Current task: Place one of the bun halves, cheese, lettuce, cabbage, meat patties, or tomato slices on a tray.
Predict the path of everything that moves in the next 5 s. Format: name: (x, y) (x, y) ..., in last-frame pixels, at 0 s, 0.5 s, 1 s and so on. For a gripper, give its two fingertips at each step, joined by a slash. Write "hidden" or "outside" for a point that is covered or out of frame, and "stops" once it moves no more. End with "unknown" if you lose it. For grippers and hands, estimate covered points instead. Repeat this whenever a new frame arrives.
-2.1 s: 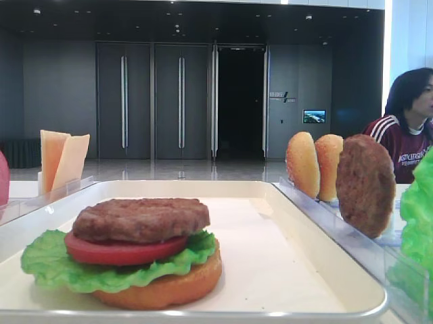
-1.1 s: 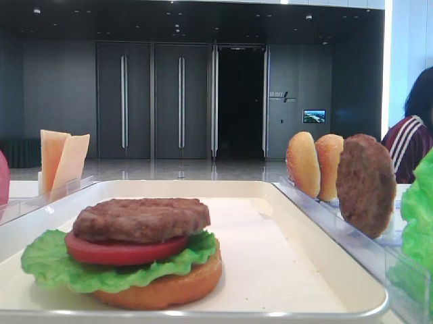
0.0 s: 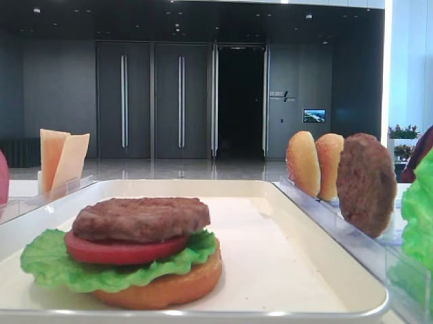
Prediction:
pale yellow cheese slice: (70, 167) (70, 167) (70, 167) (70, 167) (70, 167) (70, 167) (70, 167) (70, 167) (69, 166) (70, 160) (67, 118)
robot's left gripper: outside outside outside/(8, 83) outside/(18, 90) (45, 116)/(84, 115) (65, 133)/(106, 133) (64, 144)/(104, 145) (60, 149)/(94, 151) (74, 150)/(79, 150) (75, 148)/(76, 148) (65, 104)/(67, 104)

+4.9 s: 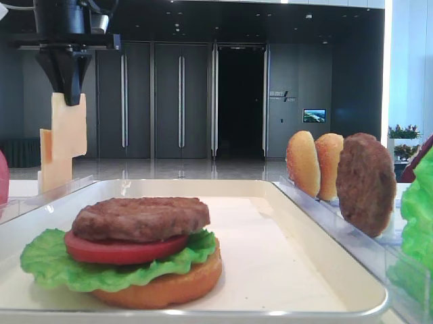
pale yellow cheese slice: (69, 126) (79, 88) (108, 74) (113, 76) (122, 79) (186, 135) (168, 149) (151, 162) (133, 168) (128, 172) (117, 203)
robot's left gripper: (68, 111)/(69, 111) (71, 64)/(72, 64) (106, 65)/(107, 65) (105, 53)/(107, 53) (115, 49)/(117, 48) (175, 96)/(177, 94) (165, 114)/(168, 113) (139, 125)/(142, 124) (112, 133)/(115, 132) (93, 138)/(109, 134) (66, 143)/(124, 131)

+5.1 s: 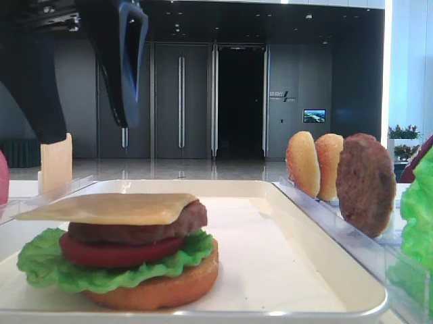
robot's left gripper: (62, 144)/(123, 132) (11, 126)/(104, 115) outside/(51, 83) outside/(4, 89) outside outside outside outside outside outside outside

